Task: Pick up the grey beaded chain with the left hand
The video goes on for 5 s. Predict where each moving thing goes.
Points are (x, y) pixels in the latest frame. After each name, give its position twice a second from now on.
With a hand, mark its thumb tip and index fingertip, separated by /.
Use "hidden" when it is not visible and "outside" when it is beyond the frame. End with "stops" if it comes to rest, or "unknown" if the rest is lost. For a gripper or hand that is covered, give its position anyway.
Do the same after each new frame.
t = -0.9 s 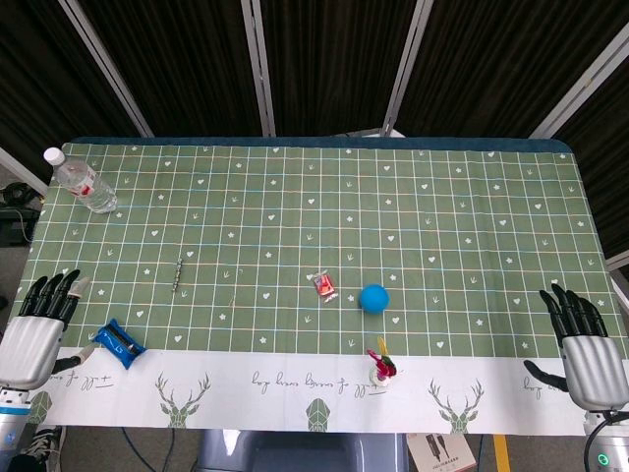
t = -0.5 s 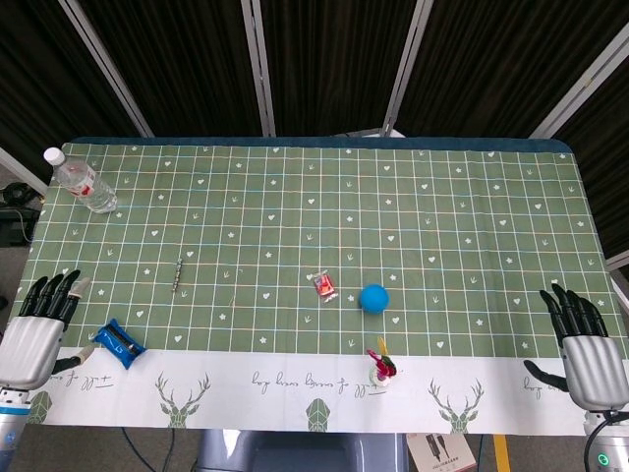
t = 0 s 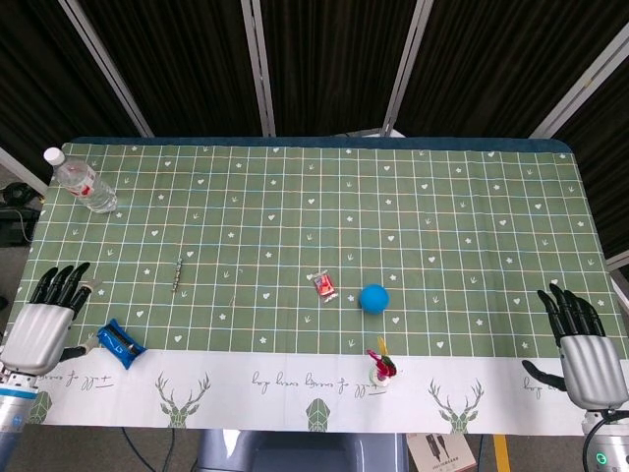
left robot hand: (98, 340)/(100, 282) (107, 312)/(126, 261) (136, 294)/(157, 252) (155, 290)/(178, 247) (172, 287)/(195, 247) (169, 290)/(193, 249) (171, 292)/(195, 251) (181, 292)/(204, 250) (180, 284)/(200, 244) (167, 278)/(185, 243) (166, 275)/(183, 243)

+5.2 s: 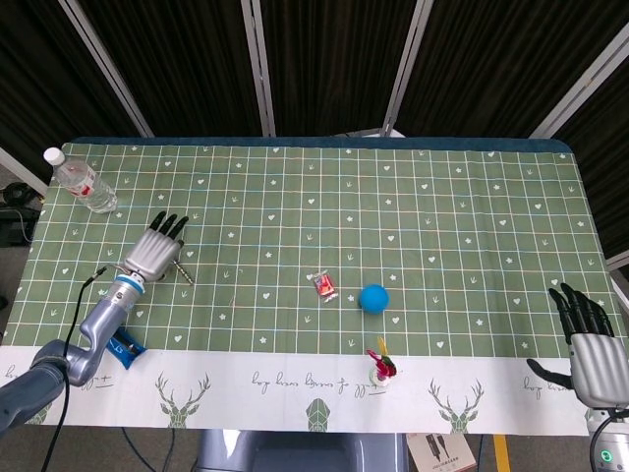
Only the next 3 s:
grey beaded chain: (184, 272) (184, 272) (184, 271) (188, 267) (203, 261) (216, 264) hidden
left robot hand: (165, 274)/(183, 243) (169, 273)/(187, 243) (172, 272)/(187, 246) (175, 265)/(186, 245) (190, 258)/(203, 238) (213, 265)/(228, 249) (226, 285)/(240, 273)

